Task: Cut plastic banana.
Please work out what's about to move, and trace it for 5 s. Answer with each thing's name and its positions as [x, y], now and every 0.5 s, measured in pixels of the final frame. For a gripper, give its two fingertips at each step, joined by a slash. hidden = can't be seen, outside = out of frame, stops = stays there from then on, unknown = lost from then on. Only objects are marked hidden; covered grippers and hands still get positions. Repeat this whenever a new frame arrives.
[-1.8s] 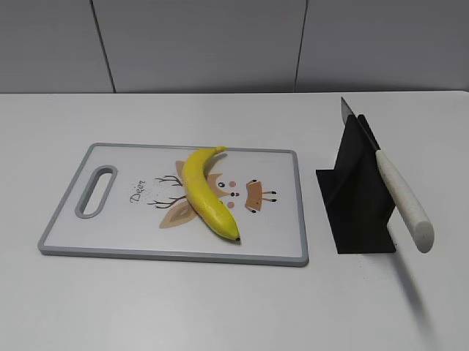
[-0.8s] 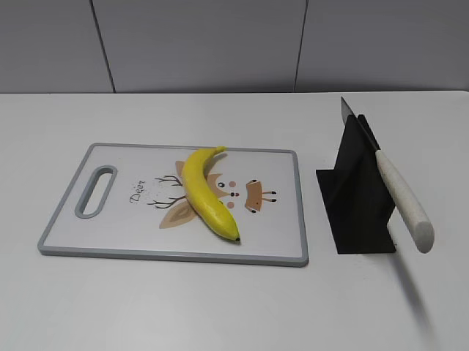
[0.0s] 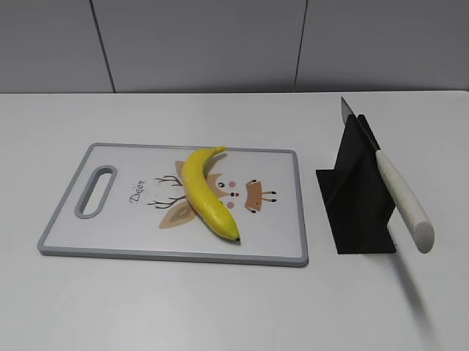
white-handled knife: [387, 173] [387, 173] [387, 173] [387, 173] [387, 173] [388, 173] [396, 163] [399, 137] [385, 112] [356, 99] [327, 98]
robot's right gripper: outside outside outside [424, 183]/[465, 172] [384, 207]/[425, 198] [379, 225]/[416, 218] [388, 215]/[405, 213] [412, 162]/[428, 160] [407, 129]/[422, 126] [373, 122]/[384, 115] [353, 122]/[360, 113]

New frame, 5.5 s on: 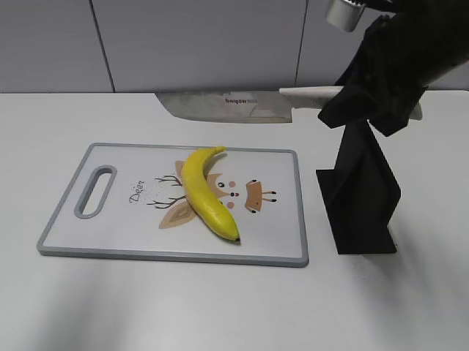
white-handled knife: [286, 105] [264, 109] [242, 113] [224, 118] [221, 124] [224, 135] [232, 160] [234, 158] [234, 136] [238, 126] [255, 126]
robot's left gripper: outside [93, 50]/[95, 89] [128, 92]/[123, 125] [152, 112]/[147, 140] [147, 127]/[147, 127] [156, 145]/[156, 145] [167, 188]/[167, 189] [167, 180]/[167, 180] [160, 144]/[160, 145] [161, 127]/[161, 151] [154, 74]/[160, 104]
robot's right gripper: [322, 120]/[326, 109] [290, 123]/[291, 113] [272, 125]/[272, 115] [270, 123]/[270, 114] [270, 125]/[270, 115] [282, 156]/[281, 147] [284, 194]/[284, 186] [287, 187]/[286, 177] [292, 147]/[291, 137] [293, 144]/[293, 134] [300, 146]/[300, 136]

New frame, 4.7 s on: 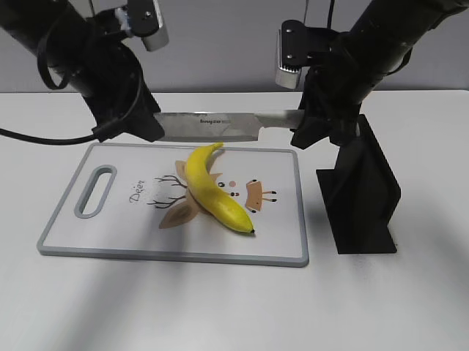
white-handled knife: [240, 125] [267, 126] [300, 86] [359, 74] [392, 85] [398, 95] [404, 105] [401, 120] [390, 140] [384, 151] [383, 155]
robot's left gripper: [159, 114]/[160, 141] [138, 56]/[149, 85] [43, 50]/[76, 73] outside/[17, 99] outside outside outside outside outside outside outside
robot's right gripper: [296, 144]/[296, 134] [305, 138]/[306, 128] [324, 104]/[332, 98] [350, 90]/[363, 87] [411, 114]/[428, 114] [404, 134]/[421, 134] [408, 127]/[425, 127] [399, 142]/[415, 142] [386, 159]/[402, 160] [372, 181]/[399, 182] [374, 179]/[431, 178]

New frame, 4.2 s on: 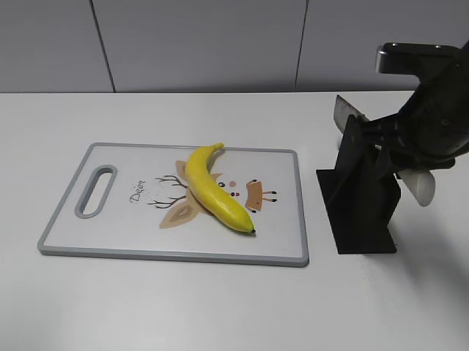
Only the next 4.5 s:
white-handled knife: [385, 149] [384, 153] [382, 157] [381, 161] stops
robot's right gripper: [380, 176]/[396, 177] [356, 194]/[411, 195] [403, 169]/[458, 162] outside outside outside outside stops

